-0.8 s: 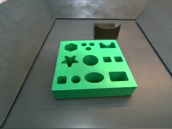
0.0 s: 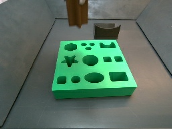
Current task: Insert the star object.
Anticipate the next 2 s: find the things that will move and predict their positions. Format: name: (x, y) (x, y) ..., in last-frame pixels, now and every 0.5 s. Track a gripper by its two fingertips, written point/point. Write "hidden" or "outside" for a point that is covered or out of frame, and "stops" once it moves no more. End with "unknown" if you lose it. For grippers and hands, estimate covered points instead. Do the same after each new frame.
brown star peg: (77, 8) (71, 28) (66, 44) (60, 47) (63, 48)
robot gripper: (82, 4)/(73, 0) (73, 30)/(65, 23) (67, 48)/(60, 40) (61, 51)/(54, 43) (65, 51)/(57, 44)

